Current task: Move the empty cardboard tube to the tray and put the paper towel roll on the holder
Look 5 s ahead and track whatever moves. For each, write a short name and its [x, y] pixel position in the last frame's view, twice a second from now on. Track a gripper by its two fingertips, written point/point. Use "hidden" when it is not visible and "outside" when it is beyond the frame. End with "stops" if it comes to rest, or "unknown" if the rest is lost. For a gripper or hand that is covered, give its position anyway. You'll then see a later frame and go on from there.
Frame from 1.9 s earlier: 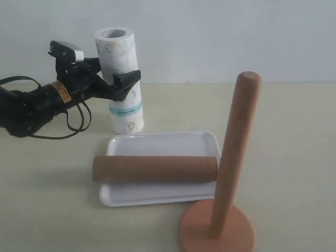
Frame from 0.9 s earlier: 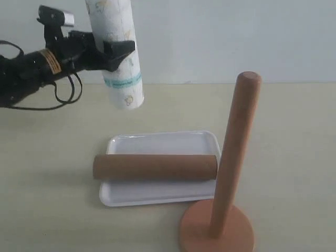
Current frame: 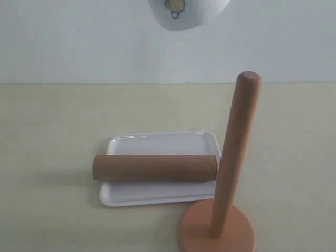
printed white paper towel roll: [184, 8] [223, 24] [231, 39] [225, 73] [219, 107] [214, 139] [232, 168] [222, 169] [216, 170] stops
wooden paper towel holder: [227, 180] [227, 180] [227, 180] [218, 178] [210, 176] [205, 175] [217, 180] stops
robot's left gripper: outside outside outside [243, 13]/[258, 32] [239, 75]/[249, 100] [228, 116]/[235, 153] [250, 147]/[258, 193] [249, 135]/[261, 179] [247, 125]/[265, 179] [250, 69]/[275, 123] [216, 27]/[238, 53]

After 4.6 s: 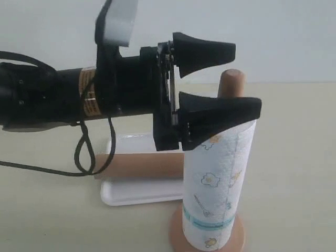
robot's left gripper: [251, 48]/[278, 104] [216, 48]/[226, 63] [214, 140]/[214, 144] [214, 140]/[215, 143] [204, 130]/[203, 133] [37, 28]/[36, 28] outside outside outside outside outside

